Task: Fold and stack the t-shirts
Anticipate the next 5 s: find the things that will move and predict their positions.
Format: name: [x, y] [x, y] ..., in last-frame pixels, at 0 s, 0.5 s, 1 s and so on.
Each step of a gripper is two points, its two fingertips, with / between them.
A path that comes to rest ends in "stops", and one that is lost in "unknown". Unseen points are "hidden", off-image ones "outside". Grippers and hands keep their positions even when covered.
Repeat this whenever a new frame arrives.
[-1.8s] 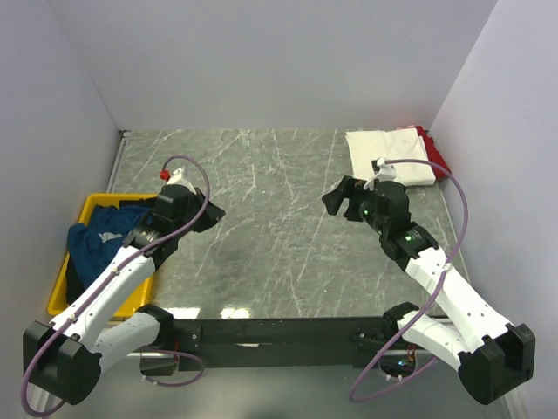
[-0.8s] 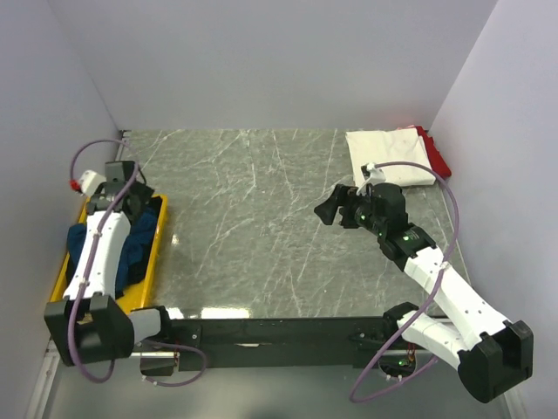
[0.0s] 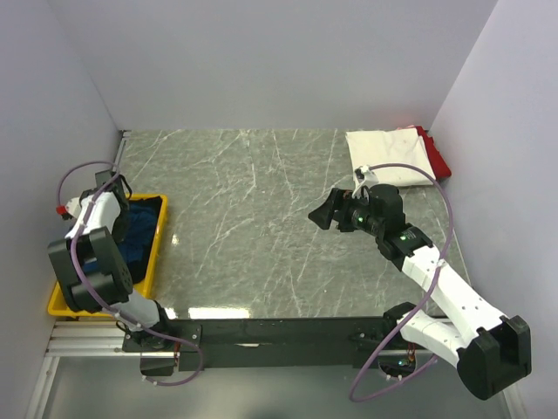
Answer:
blue t-shirt: [108, 241] [112, 234] [127, 191] [177, 189] [228, 187] [274, 186] [277, 186] [280, 187] [284, 187] [309, 205] [314, 209]
robot's left gripper: [116, 243]/[116, 242] [97, 204]/[97, 204] [135, 106]/[135, 106] [211, 88]/[211, 88] [272, 98]/[272, 98] [277, 102]/[277, 102] [272, 102]/[272, 102] [268, 102]/[268, 102] [266, 86]/[266, 86] [293, 140]/[304, 136] [248, 180]/[260, 178]
robot's right gripper: [310, 214]/[331, 215] [309, 216]/[329, 217] [308, 213]/[328, 213] [310, 204]/[331, 205] [302, 201]/[322, 198] [293, 205]/[308, 204] [290, 192]/[299, 191] [306, 181]/[306, 181] [345, 195]/[345, 195] [375, 192]/[375, 192] [368, 196]/[368, 196]

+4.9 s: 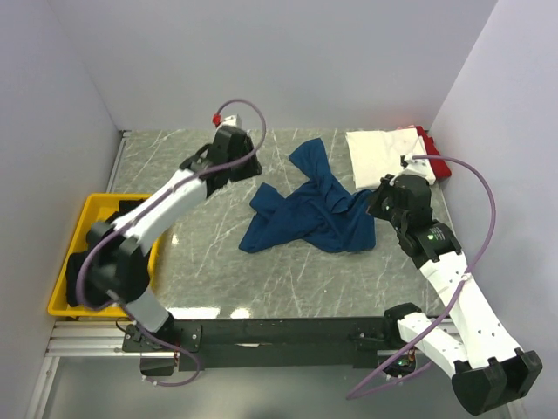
blue t-shirt: [314, 209] [314, 209] [314, 209] [314, 208] [304, 208] [286, 207] [277, 207] stops
robot's left gripper: [249, 173]/[261, 169] [248, 232]/[262, 233] [255, 239]/[265, 241] [254, 234]/[254, 234] [233, 184]/[233, 184] [200, 126]/[200, 126] [214, 172]/[227, 165] [195, 221]/[203, 213] [202, 235]/[209, 227] [208, 230]/[208, 230] [188, 182]/[188, 182]
robot's right gripper: [369, 196]/[369, 196] [364, 195]/[364, 195] [364, 195]/[364, 195] [365, 194]/[365, 194] [377, 180]/[377, 180] [375, 170]/[375, 170] [366, 196]/[366, 196] [359, 199]/[359, 199] [357, 200]/[357, 200] [356, 199]/[356, 199] [357, 187]/[357, 187]

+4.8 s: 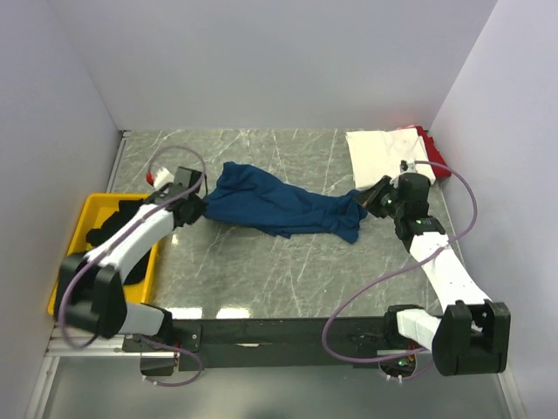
blue t-shirt: [278, 204] [275, 209] [272, 213] [274, 164] [283, 94] [281, 174] [281, 190] stops
robot's left gripper: [199, 211]/[199, 211] [151, 146]/[151, 146] [121, 138]/[121, 138] [161, 74]/[161, 74] [144, 63]/[144, 63] [183, 207]/[183, 207] [194, 227]/[194, 227] [192, 224]/[192, 224] [192, 224]/[192, 224] [192, 225]/[192, 225] [187, 229]/[187, 229]
robot's right gripper: [355, 196]/[355, 196] [380, 154]/[380, 154] [418, 143]/[418, 143] [386, 76]/[386, 76] [388, 51]/[388, 51] [369, 191]/[369, 191] [370, 221]/[379, 233] [370, 245]/[376, 252] [365, 245]/[368, 249] [368, 240]/[368, 240] [371, 231]/[371, 231]

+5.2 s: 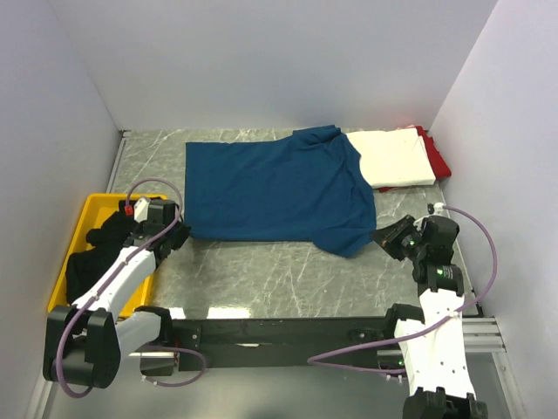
robot's left gripper: [187, 231]/[187, 231] [187, 228]/[187, 228] [188, 228]/[188, 228] [189, 229]/[189, 229] [189, 228]/[189, 228] [189, 228]/[189, 228] [188, 227]/[188, 227] [188, 234]/[188, 234] [188, 237]/[188, 237] [183, 247]/[185, 245] [180, 256]/[183, 250]
robot's right gripper: [371, 233]/[372, 235] [354, 239]/[360, 243] [336, 264]/[342, 266] [334, 259]/[344, 261] [338, 255]/[338, 255] [327, 255]/[336, 255] [350, 257]/[360, 262] [359, 260]/[369, 269] [360, 270]/[369, 279] [361, 273]/[361, 273] [366, 251]/[366, 251]

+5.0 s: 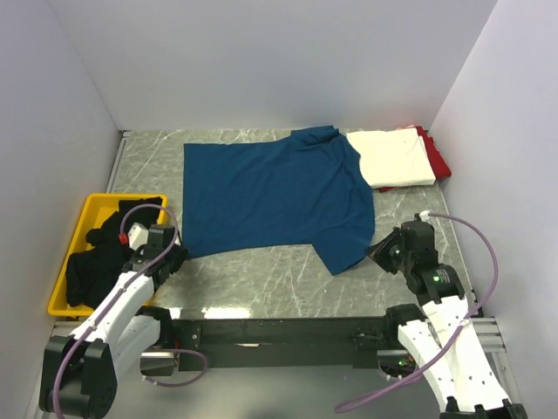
robot's left gripper: [180, 257]/[183, 252] [184, 258]/[187, 251] [180, 257]/[180, 257] [176, 259]/[176, 259] [182, 229]/[182, 229] [184, 213]/[184, 213] [179, 211]/[179, 211] [178, 212]/[178, 212] [180, 210]/[180, 210] [173, 214]/[185, 198] [178, 215]/[191, 197]
robot's right gripper: [367, 251]/[367, 251] [366, 248]/[366, 248] [371, 252]/[371, 252] [379, 263]/[379, 263] [349, 222]/[349, 222] [336, 181]/[336, 181] [347, 174]/[347, 174] [351, 172]/[351, 172] [345, 159]/[345, 159] [339, 163]/[347, 170] [336, 192]/[343, 197]

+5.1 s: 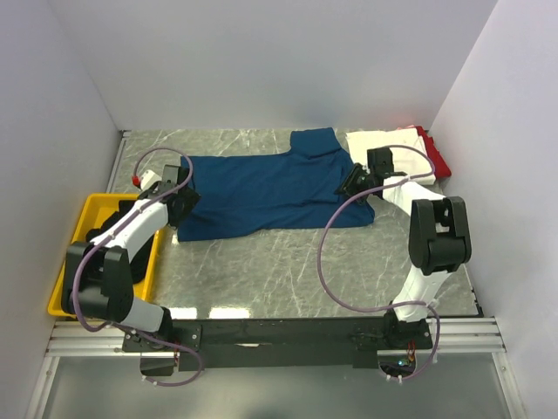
robot's left gripper: [178, 219]/[192, 202] [178, 220]/[191, 202] [176, 226]/[191, 209] [178, 238]/[192, 221] [177, 242]/[191, 225] [178, 241]/[191, 225] [178, 242]/[192, 226] [178, 242]/[192, 226] [178, 241]/[191, 225] [177, 245]/[190, 229] [178, 245]/[188, 231]
robot's right gripper: [335, 193]/[341, 198] [331, 197]/[336, 201] [320, 179]/[320, 179] [311, 171]/[320, 176] [316, 173]/[326, 178] [313, 167]/[322, 170] [312, 175]/[322, 176] [316, 177]/[316, 177] [303, 176]/[303, 176] [305, 167]/[317, 169] [347, 204]/[357, 212]

